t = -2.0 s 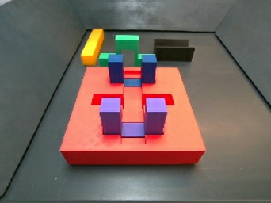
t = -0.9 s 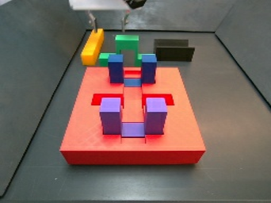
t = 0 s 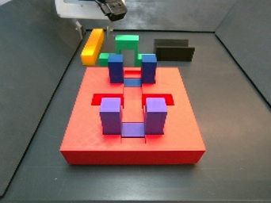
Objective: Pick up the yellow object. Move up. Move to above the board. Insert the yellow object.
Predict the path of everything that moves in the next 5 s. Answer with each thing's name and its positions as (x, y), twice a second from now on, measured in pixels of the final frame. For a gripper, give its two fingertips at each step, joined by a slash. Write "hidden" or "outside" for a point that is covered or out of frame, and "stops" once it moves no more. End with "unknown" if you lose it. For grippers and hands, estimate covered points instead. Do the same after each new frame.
yellow bar: (93, 46) (93, 46) (93, 46) (93, 46) (93, 46) (93, 46) (92, 46) (92, 44) (91, 37) (90, 30) hidden
gripper: (107, 39)/(83, 38) (105, 42)/(81, 40) (102, 46)/(78, 44) (105, 48)/(82, 46) (104, 49)/(81, 47) (98, 50)/(87, 49) (99, 49)/(88, 48) (97, 48)/(87, 47) (98, 44)/(88, 43) (97, 26)/(85, 25) outside

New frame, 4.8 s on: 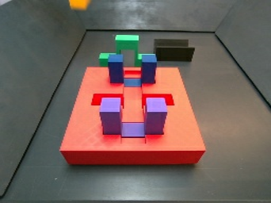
yellow bar: hidden hidden hidden hidden hidden (124, 5) (130, 26) (136, 54) (136, 68) (134, 75) (134, 81)
gripper: outside outside outside outside outside outside (143, 35)/(119, 35) (148, 60)/(126, 60) (145, 70)/(124, 70) (143, 77)/(122, 76) (142, 82)/(122, 81)

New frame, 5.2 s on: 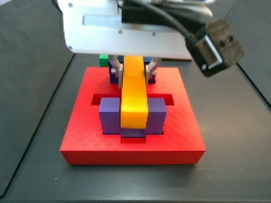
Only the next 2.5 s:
yellow bar: (134, 84) (133, 93) (133, 99) stops
gripper: (142, 86)/(123, 85) (141, 95)/(122, 94) (141, 101)/(122, 100) stops

